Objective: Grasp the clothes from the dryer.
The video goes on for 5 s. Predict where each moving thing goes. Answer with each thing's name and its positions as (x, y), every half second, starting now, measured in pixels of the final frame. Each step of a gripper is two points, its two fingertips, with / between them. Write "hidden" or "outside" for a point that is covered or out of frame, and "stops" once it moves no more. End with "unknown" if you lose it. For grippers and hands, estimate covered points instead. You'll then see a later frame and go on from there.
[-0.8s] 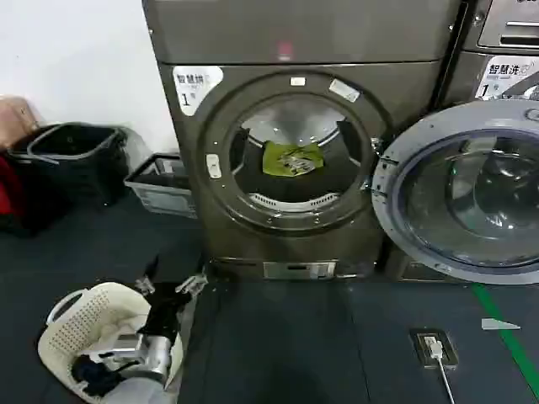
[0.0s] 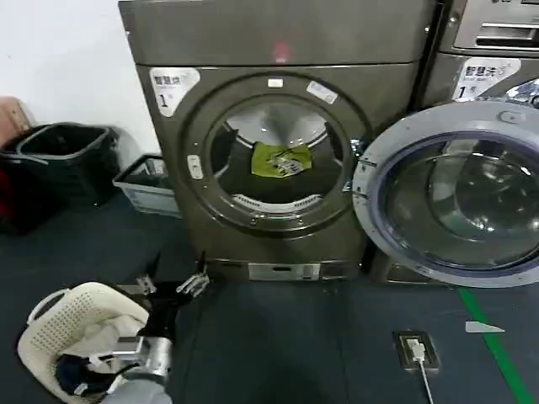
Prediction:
green printed garment: (280, 160) (268, 161) (257, 161) (253, 163) (253, 169) (254, 176) (254, 184) (254, 193) (254, 204) (251, 219) (246, 236)
robot's left gripper: (172, 256)/(206, 255) (176, 255)/(210, 255) (179, 253)/(213, 253) (184, 248)/(219, 250) (186, 248)/(220, 251) (188, 248)/(222, 251) (190, 248)/(224, 251) stops

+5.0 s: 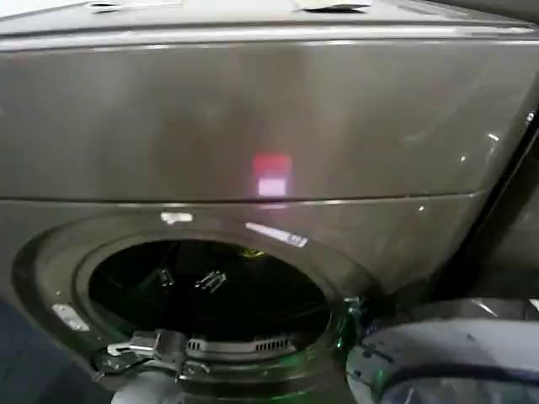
robot's left gripper: (192, 248)/(226, 250) (191, 246)/(225, 249) (199, 219)/(229, 221) (212, 192)/(238, 193) (231, 186)/(254, 191) (267, 212)/(281, 230) (252, 233)/(254, 255) (247, 258)/(247, 258) (267, 247)/(267, 247) (269, 204)/(269, 204) (233, 183)/(233, 183)

